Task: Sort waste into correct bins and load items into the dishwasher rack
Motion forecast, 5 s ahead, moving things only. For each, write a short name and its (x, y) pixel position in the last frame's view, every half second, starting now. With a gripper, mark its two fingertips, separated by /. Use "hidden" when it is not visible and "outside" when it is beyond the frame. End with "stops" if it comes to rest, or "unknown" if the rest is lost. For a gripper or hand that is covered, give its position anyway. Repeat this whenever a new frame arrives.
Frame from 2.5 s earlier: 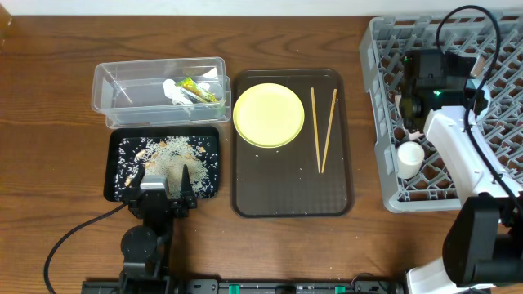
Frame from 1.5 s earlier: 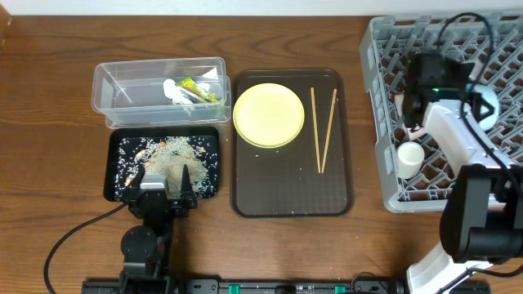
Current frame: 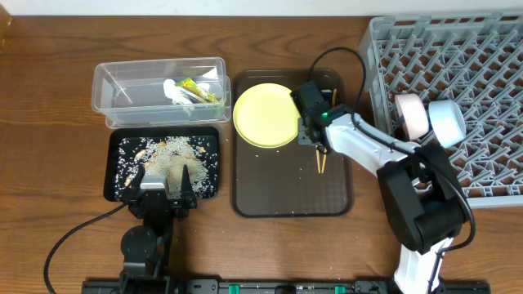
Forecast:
first wooden chopstick: (315, 130) (359, 98) (393, 73) (396, 74) (401, 75) (397, 80) (392, 82) hidden hidden hidden hidden
right gripper: (311, 134)/(320, 133) (355, 105)/(362, 105) (390, 82)/(396, 82) (392, 83)/(398, 83) (397, 84)/(402, 84) (393, 85)/(400, 85) (381, 91)/(391, 91) (345, 113)/(357, 111) (325, 132)/(338, 130) (329, 134)/(341, 132) (331, 130)/(340, 129)

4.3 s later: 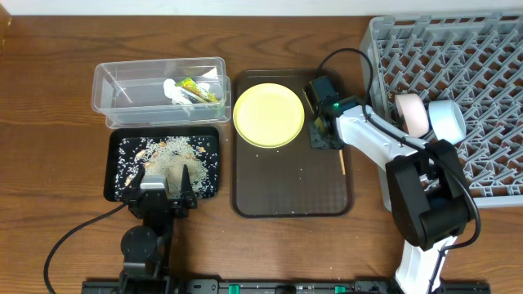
second wooden chopstick: (337, 132) (337, 132) (344, 124) (390, 78) (398, 73) (393, 82) (390, 88) (389, 92) stops
yellow plate: (268, 115) (268, 115) (268, 115) (268, 115) (268, 115) (268, 115) (268, 114) (269, 113) (269, 111) (273, 119) (296, 117)
right gripper: (328, 137)/(341, 135) (330, 129)/(341, 127) (341, 127)/(347, 126) (385, 91)/(391, 91) (394, 84)/(401, 84) (389, 87)/(398, 86) (368, 98)/(376, 92) (337, 114)/(342, 100) (306, 131)/(307, 109) (302, 131)/(305, 115) (319, 122)/(323, 111)

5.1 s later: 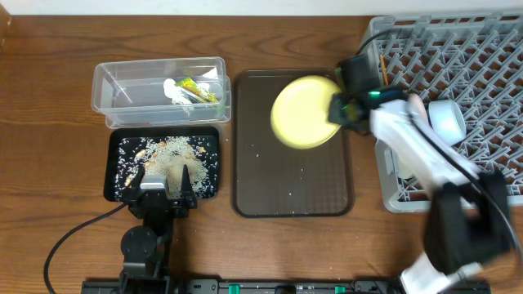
yellow plate: (307, 112) (447, 49) hidden hidden (495, 103) stops
right gripper: (331, 117)/(334, 105) (469, 65)/(472, 56) (508, 95)/(512, 85) (483, 93)/(483, 73) (457, 90)/(455, 62) (376, 143)/(360, 109) (352, 187)/(333, 152) (369, 180)/(399, 148) (362, 184)/(411, 161) (350, 185)/(395, 162) (348, 185)/(393, 161)

